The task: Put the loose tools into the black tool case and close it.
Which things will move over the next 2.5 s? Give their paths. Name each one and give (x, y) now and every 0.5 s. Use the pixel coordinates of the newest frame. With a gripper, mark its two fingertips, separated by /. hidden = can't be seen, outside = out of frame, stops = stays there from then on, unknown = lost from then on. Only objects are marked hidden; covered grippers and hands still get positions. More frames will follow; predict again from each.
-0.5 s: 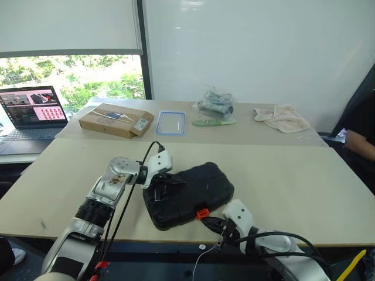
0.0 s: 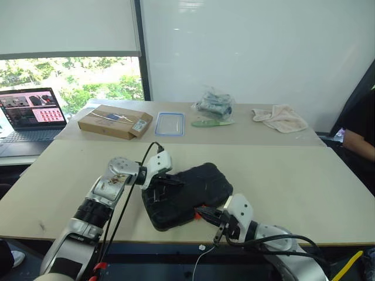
right gripper: (195, 210)/(196, 208) (200, 217)/(201, 215) (202, 221)/(203, 219) (202, 220)/(202, 218) (200, 219)/(201, 217) (203, 217)/(203, 215)

